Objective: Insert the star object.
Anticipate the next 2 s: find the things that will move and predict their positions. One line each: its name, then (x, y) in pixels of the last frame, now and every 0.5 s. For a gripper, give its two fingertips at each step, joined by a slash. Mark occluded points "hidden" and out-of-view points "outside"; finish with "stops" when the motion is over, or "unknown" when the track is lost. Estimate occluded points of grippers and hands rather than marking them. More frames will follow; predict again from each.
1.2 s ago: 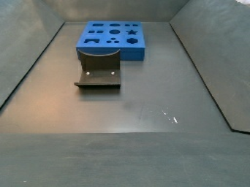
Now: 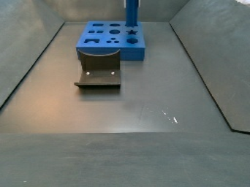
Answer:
blue star-shaped peg: (132, 11) (133, 16) (132, 18) (132, 21) (132, 29)
robot gripper: (125, 8)/(139, 7) (126, 13)/(140, 12) (125, 16)/(139, 14) (126, 19)/(139, 17) (126, 27)/(139, 25)

